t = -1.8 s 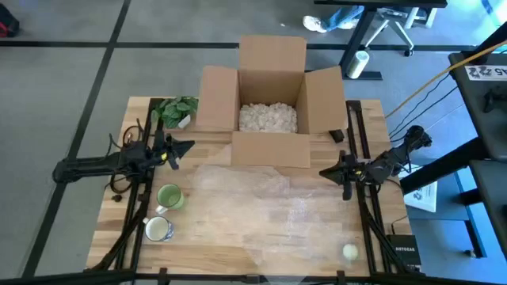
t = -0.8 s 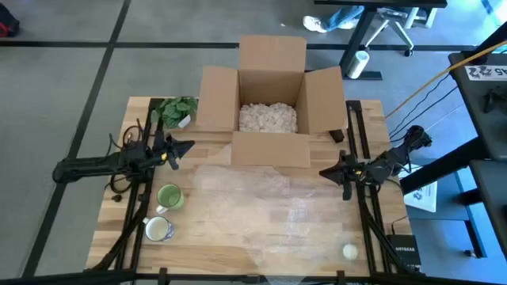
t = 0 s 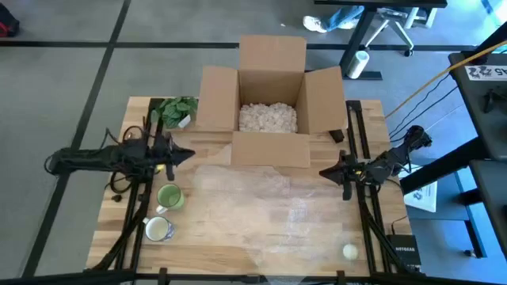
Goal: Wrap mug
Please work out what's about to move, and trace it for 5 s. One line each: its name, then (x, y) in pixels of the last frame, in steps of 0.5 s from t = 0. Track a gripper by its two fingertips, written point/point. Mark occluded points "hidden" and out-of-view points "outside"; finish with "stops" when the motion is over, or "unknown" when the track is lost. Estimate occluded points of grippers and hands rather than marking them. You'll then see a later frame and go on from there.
green mug: (170, 198) (170, 198) (170, 198) (170, 198) (170, 198) (170, 198) (170, 198) (169, 199) (170, 198) (180, 195) (203, 189)
left gripper: (195, 154)/(195, 152) (196, 166)/(196, 165) (162, 196)/(170, 188) (158, 200)/(168, 193) (156, 203)/(167, 196) (157, 204)/(168, 198) (158, 206)/(168, 199) (161, 205)/(165, 201) (162, 203)/(165, 200) (173, 199)/(176, 197) (195, 194)/(198, 192)

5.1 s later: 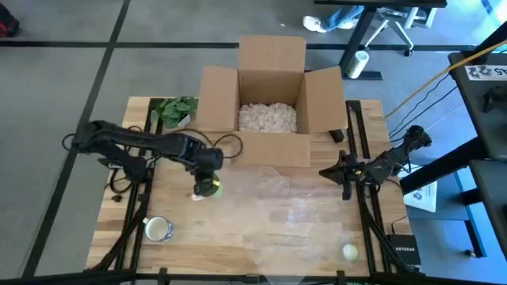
green mug: (209, 188) (224, 202) (234, 220) (243, 228) (252, 211) (252, 210) (252, 209) (253, 209) (253, 203) stops
left gripper: (201, 192)/(204, 190) (217, 206)/(220, 204) (226, 224)/(229, 221) (236, 232)/(239, 230) (245, 215)/(248, 213) (244, 214)/(249, 212) (244, 213)/(249, 210) (243, 212)/(249, 208) (237, 208)/(247, 199) (232, 207)/(238, 199) (227, 206)/(228, 199)
right gripper: (319, 173)/(319, 174) (319, 176)/(319, 177) (319, 181)/(319, 183) (319, 188)/(319, 190) (319, 199)/(319, 201) (317, 200)/(317, 202) (315, 200)/(315, 202) (313, 201)/(313, 203) (317, 199)/(317, 201) (329, 201)/(328, 205) (341, 203)/(339, 208)

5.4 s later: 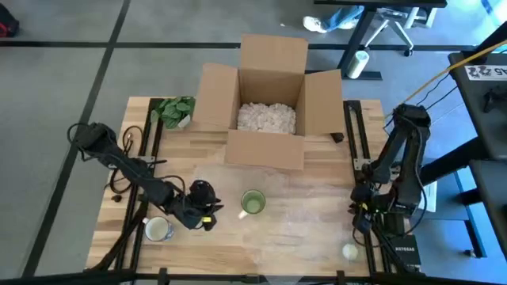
clear bubble wrap sheet: (268, 217) (268, 217) (268, 217) (268, 217) (268, 217) (263, 215) (256, 213) (248, 210) stops
left gripper: (223, 206)/(221, 199) (222, 211)/(220, 204) (220, 216)/(218, 209) (220, 220)/(218, 214) (221, 221)/(219, 215) (220, 220)/(219, 214) (216, 221)/(215, 214) (212, 222)/(211, 215) stops
right gripper: (349, 205)/(348, 211) (344, 206)/(342, 213) (338, 208)/(336, 214) (337, 207)/(335, 213) (332, 210)/(331, 213) (310, 212)/(310, 214) (281, 208)/(281, 211) (251, 204)/(251, 206) (243, 205)/(243, 210) (237, 203)/(238, 212) (229, 199)/(231, 211)

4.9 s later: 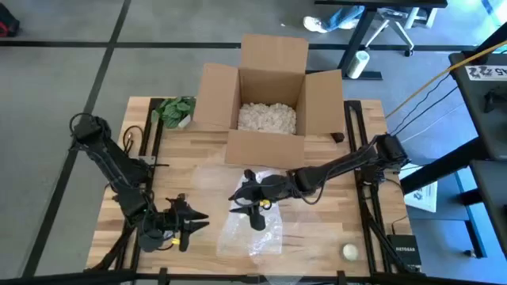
left gripper: (209, 222)/(208, 216) (209, 222)/(208, 215) (209, 221)/(208, 214) (211, 220)/(210, 213) (225, 220)/(224, 213) (238, 220)/(237, 213) (246, 219)/(245, 212) (246, 216)/(244, 209) (246, 213)/(243, 206) (241, 225)/(239, 218) (234, 220)/(232, 213)
right gripper: (228, 199)/(230, 211) (234, 200)/(235, 210) (240, 200)/(241, 210) (245, 201)/(246, 210) (244, 201)/(245, 209) (244, 201)/(245, 209) (245, 202)/(245, 209) stops

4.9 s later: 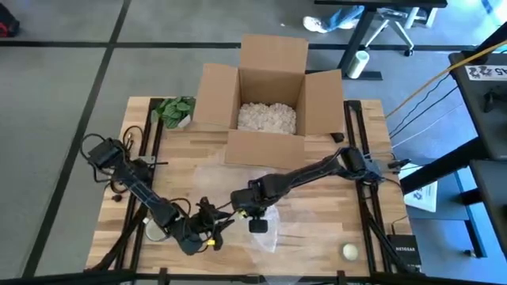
left gripper: (234, 220)/(232, 214) (235, 217)/(232, 211) (230, 217)/(229, 210) (222, 220)/(221, 212) (222, 222)/(220, 217) (222, 220)/(221, 217) (215, 210)/(215, 207) (212, 192)/(212, 191) (209, 179)/(207, 175) (208, 179)/(204, 172) (201, 188)/(199, 183)
right gripper: (245, 206)/(246, 212) (245, 204)/(246, 211) (248, 206)/(248, 212) (254, 217)/(254, 222) (277, 240)/(277, 243) (310, 248)/(310, 251) (310, 236)/(310, 238) (307, 219)/(307, 222) stops

